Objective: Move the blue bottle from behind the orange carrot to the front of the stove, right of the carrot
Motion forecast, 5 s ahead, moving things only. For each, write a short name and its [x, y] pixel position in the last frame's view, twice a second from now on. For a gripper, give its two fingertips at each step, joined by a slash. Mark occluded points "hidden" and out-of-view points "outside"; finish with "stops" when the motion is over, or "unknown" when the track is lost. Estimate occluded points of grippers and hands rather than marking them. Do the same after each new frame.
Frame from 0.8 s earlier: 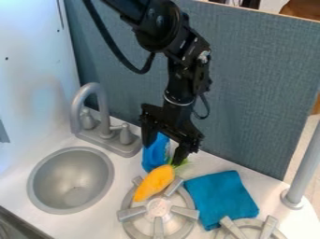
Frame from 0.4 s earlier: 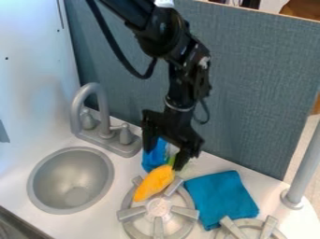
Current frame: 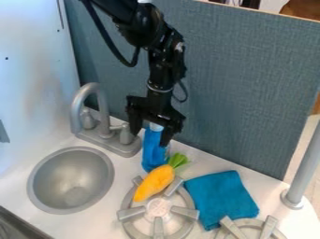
blue bottle: [156, 148] [156, 147] [156, 146] [160, 143] [166, 140] [179, 182] [190, 215] [198, 234] [185, 237] [171, 237] [172, 237]
orange toy carrot: [158, 179] [158, 179] [158, 179] [160, 180] [162, 181] [165, 194] [166, 202] stops
black robot gripper: [134, 134]/[163, 146] [140, 131]/[163, 140] [145, 128]/[163, 134] [149, 125]/[164, 129] [151, 122]/[167, 125] [160, 160]/[177, 168] [169, 194]/[188, 205] [179, 221]/[201, 233] [166, 230]/[188, 237] [150, 233]/[171, 237] [152, 232]/[173, 237]

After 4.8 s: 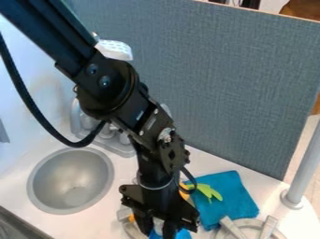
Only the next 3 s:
blue bottle: [168, 237] [179, 237] [190, 237] [198, 235] [201, 230] [197, 236] [194, 235]
black robot gripper: [147, 234]/[168, 237] [159, 231]/[180, 237] [170, 228]/[193, 236] [186, 221]/[208, 230] [191, 213]/[214, 222] [176, 227]/[213, 237] [170, 226]/[208, 237]

